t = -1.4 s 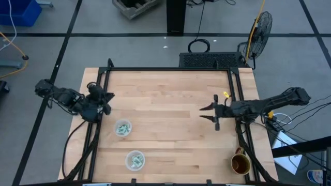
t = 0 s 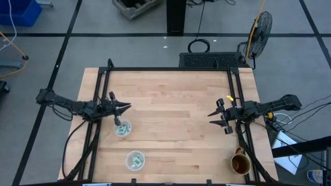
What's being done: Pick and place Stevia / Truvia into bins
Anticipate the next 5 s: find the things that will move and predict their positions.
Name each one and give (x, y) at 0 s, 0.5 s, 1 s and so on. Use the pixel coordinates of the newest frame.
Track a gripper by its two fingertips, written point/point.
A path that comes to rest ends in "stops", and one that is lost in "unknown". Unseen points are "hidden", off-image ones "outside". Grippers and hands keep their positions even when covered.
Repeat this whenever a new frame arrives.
robot's left gripper: (131, 104)/(131, 105) (133, 113)/(133, 115) (133, 113)/(133, 115) (131, 111)/(131, 113) stops

